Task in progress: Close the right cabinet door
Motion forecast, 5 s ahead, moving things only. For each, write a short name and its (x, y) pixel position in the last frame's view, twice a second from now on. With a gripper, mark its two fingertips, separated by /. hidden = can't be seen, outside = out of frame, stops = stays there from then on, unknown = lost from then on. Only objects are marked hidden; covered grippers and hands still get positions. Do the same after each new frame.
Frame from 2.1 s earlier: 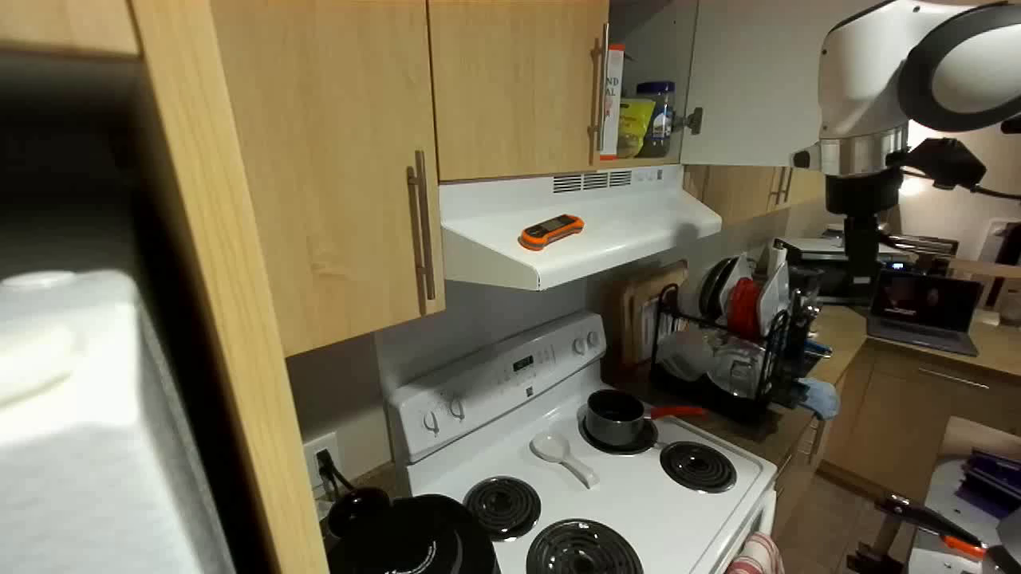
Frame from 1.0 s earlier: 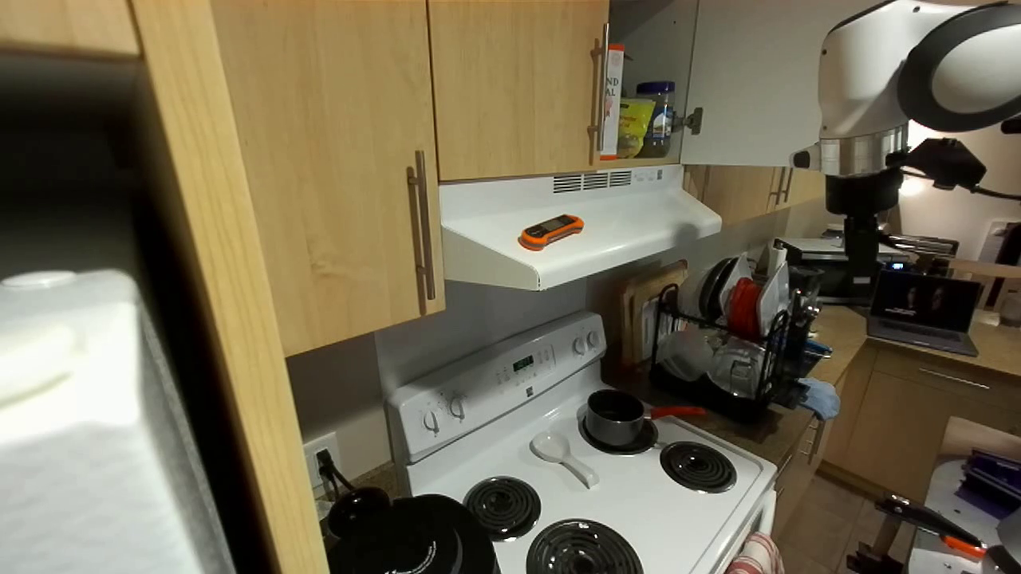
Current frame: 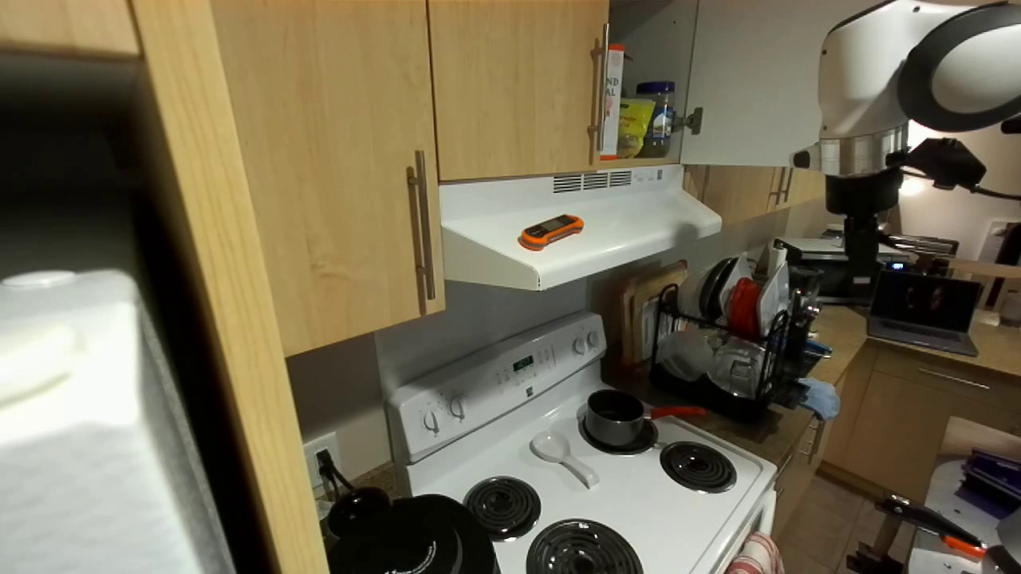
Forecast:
gripper: (859, 269)/(860, 296) (861, 263)/(860, 289) (881, 236)/(877, 261) (907, 216)/(895, 241) (920, 196)/(902, 221) (930, 180)/(905, 203) (943, 167)/(912, 189) (961, 154)/(925, 175) (962, 142)/(923, 162) (951, 143)/(923, 159) (937, 150)/(928, 155)

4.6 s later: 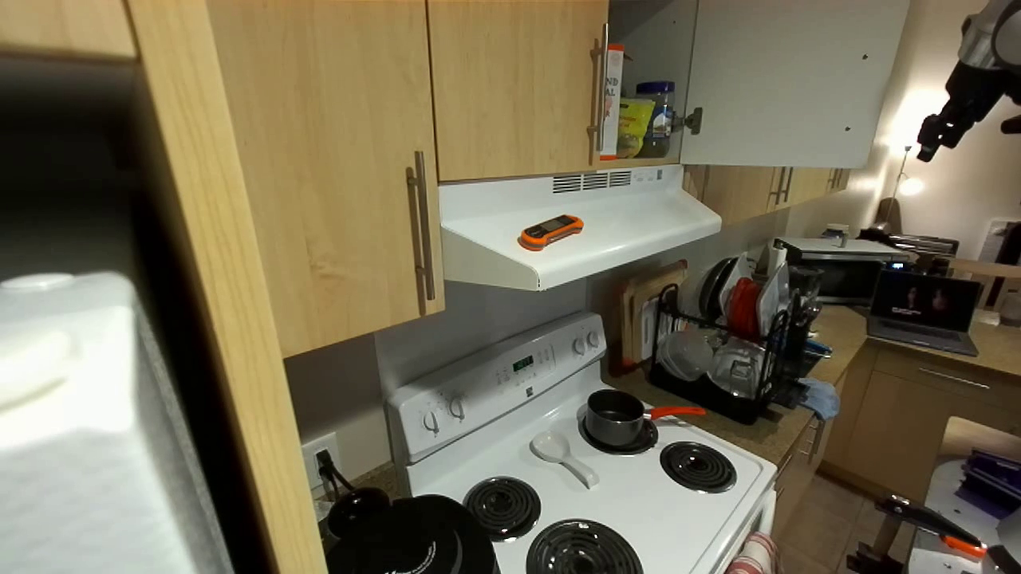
wooden cabinet door: (791, 72) (791, 72) (791, 72) (791, 72) (791, 72) (791, 72) (790, 72) (782, 72) (773, 73) (748, 74) (710, 75)
gripper: (949, 145)/(924, 159) (934, 150)/(930, 152) (934, 134)/(932, 136) (925, 134)/(923, 135) (895, 131)/(894, 132) (886, 123)/(885, 124) (885, 119)/(884, 120) (881, 121)/(880, 122) (859, 126)/(858, 127) (799, 156)/(799, 157) (787, 196)/(790, 200)

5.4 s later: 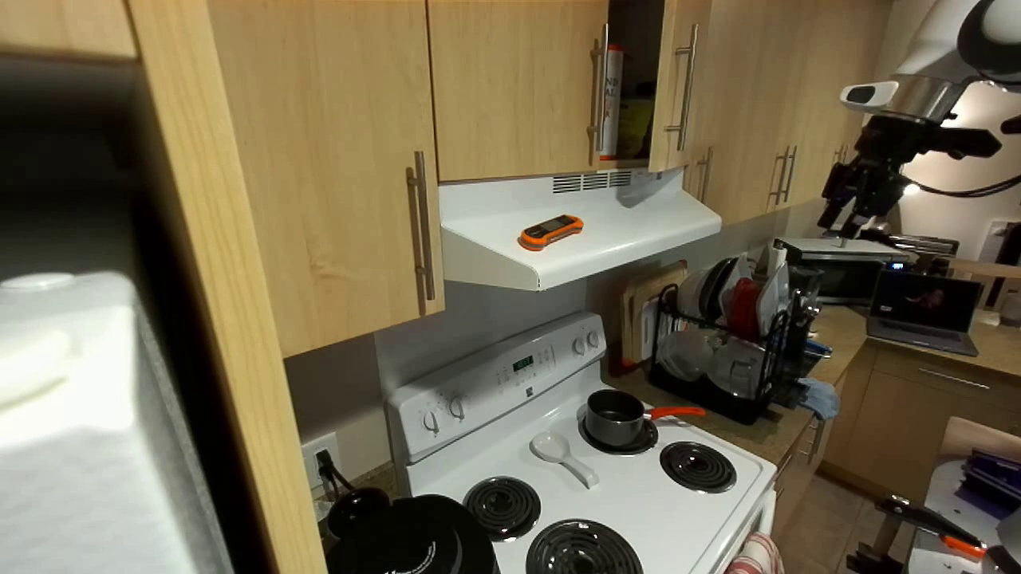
wooden cabinet door: (683, 75) (670, 75) (664, 75) (659, 75) stops
gripper: (825, 228)/(844, 238) (867, 246)/(901, 259) (866, 243)/(901, 258) (843, 233)/(871, 250) (831, 235)/(849, 254) (826, 234)/(837, 252) (820, 232)/(829, 250) (821, 232)/(829, 250) (798, 230)/(805, 249) (752, 227)/(756, 247) (724, 216)/(718, 234)

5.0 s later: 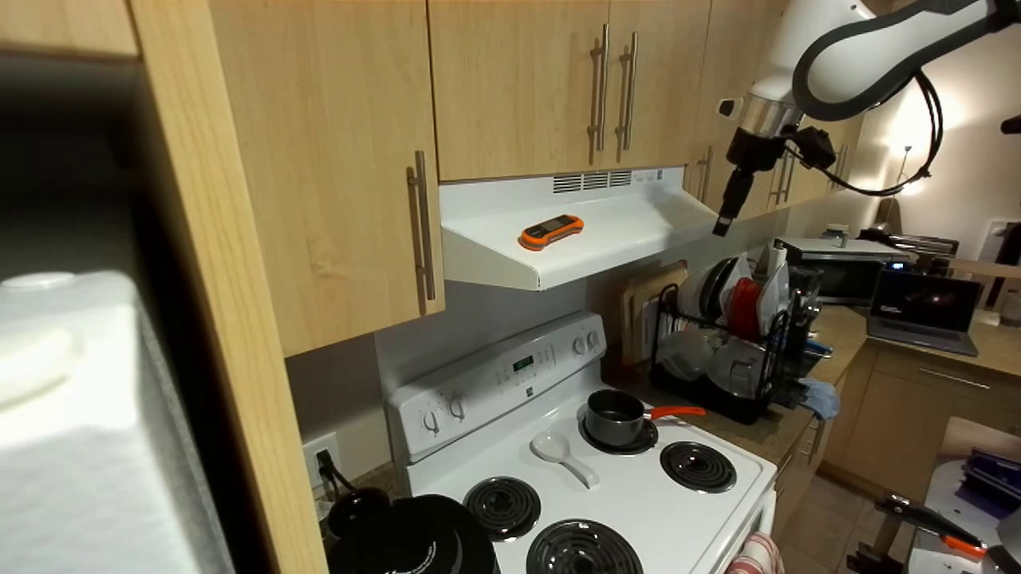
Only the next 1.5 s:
gripper: (724, 216)/(718, 234) (705, 209)/(690, 225) stops

